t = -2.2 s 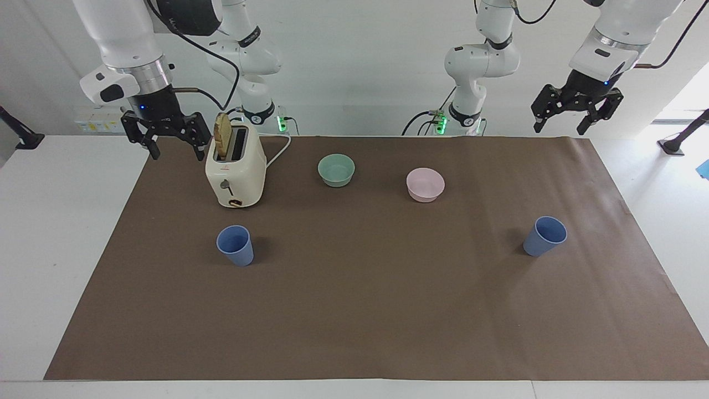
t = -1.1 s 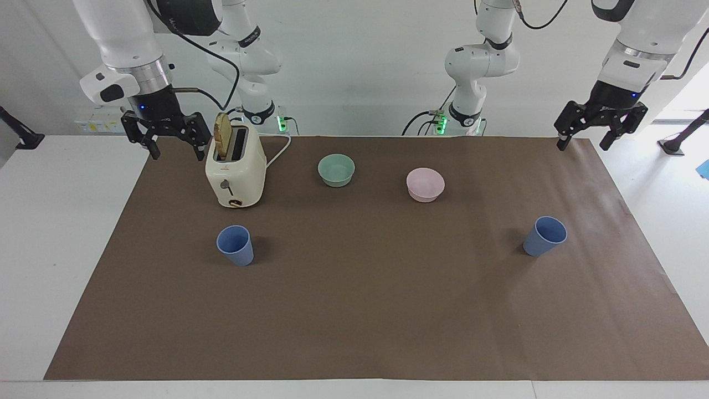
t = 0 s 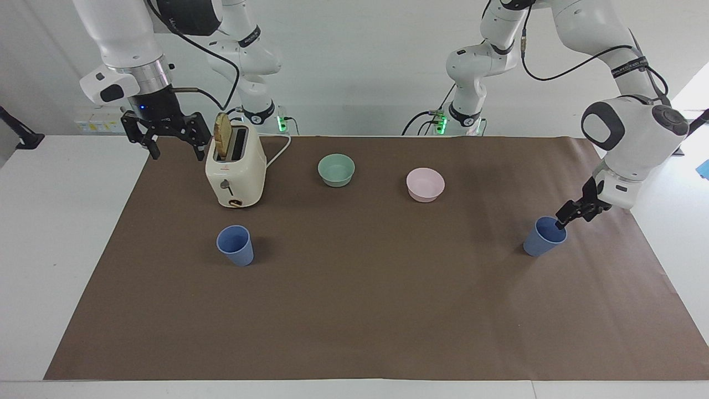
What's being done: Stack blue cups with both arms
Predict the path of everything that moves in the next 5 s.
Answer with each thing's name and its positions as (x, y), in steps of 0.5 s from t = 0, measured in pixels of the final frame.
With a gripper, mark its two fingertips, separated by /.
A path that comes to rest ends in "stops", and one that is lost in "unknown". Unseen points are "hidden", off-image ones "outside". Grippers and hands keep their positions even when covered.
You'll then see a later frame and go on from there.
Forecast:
blue cup: (545, 236) (545, 236) (546, 237) (551, 240) (517, 233) (434, 229) (390, 234) (380, 243) stops
robot's left gripper: (562, 228)/(588, 220) (557, 232)/(579, 226) (560, 239)/(571, 235) (572, 239)/(573, 239) (538, 232)/(539, 231) (448, 222)/(450, 221) (399, 235)/(401, 235) (392, 244)/(393, 244) (385, 245)/(404, 242) (429, 231)/(462, 224) (496, 212)/(532, 207)
robot's right gripper: (159, 157)/(200, 158) (159, 157)/(200, 158) (159, 157)/(200, 158) (159, 157)/(200, 158) (159, 157)/(200, 158) (159, 157)/(200, 158) (159, 157)/(200, 158) (159, 157)/(200, 158) (159, 157)/(200, 158) (165, 166)/(205, 167) (184, 223)/(219, 224)

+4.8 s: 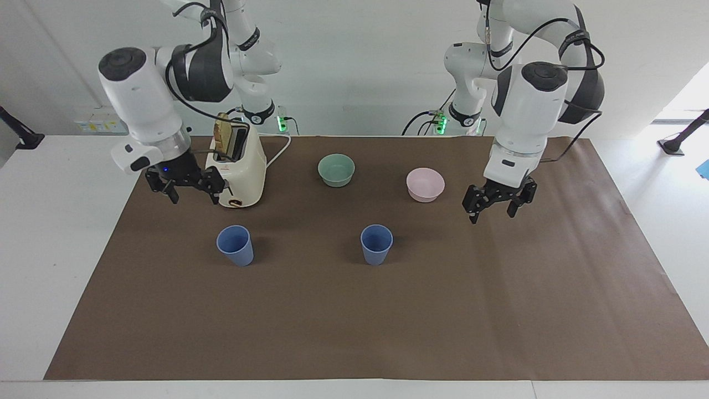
blue cup: (235, 245) (235, 245) (235, 245) (235, 245) (241, 248) (274, 240) (318, 226) (366, 209) (377, 216) (377, 222) (375, 224)
robot's left gripper: (473, 223)/(508, 217) (527, 194)/(565, 193) (542, 153)/(582, 153) (542, 132)/(582, 133) (544, 124)/(584, 125) stops
robot's right gripper: (177, 199)/(215, 200) (191, 236)/(225, 236) (200, 241)/(234, 241) (208, 247)/(237, 247) (225, 249)/(227, 249) (249, 241)/(251, 241) (300, 224)/(302, 224) (349, 207)/(351, 206) (360, 215)/(362, 215) (360, 222)/(362, 222) (358, 223)/(360, 223)

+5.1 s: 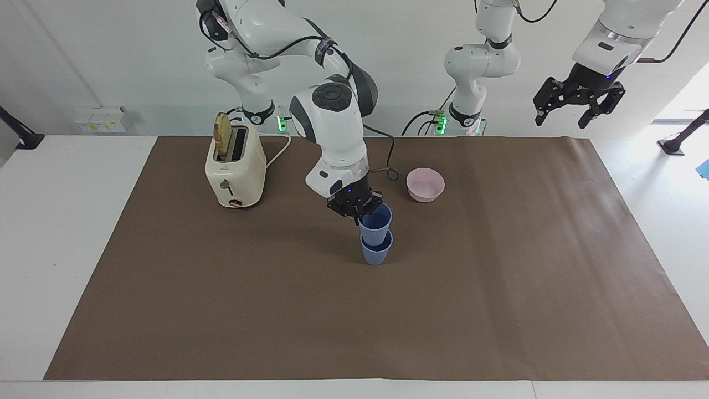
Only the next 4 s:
blue cup: (374, 224) (376, 229) (377, 235) stops
robot's right gripper: (358, 224)/(360, 223) (360, 229)/(362, 229) (360, 234)/(362, 234) (345, 235)/(370, 234) (305, 234)/(341, 234) (257, 204)/(296, 204) (198, 174)/(240, 175) (185, 155)/(228, 154) (181, 156)/(223, 156)

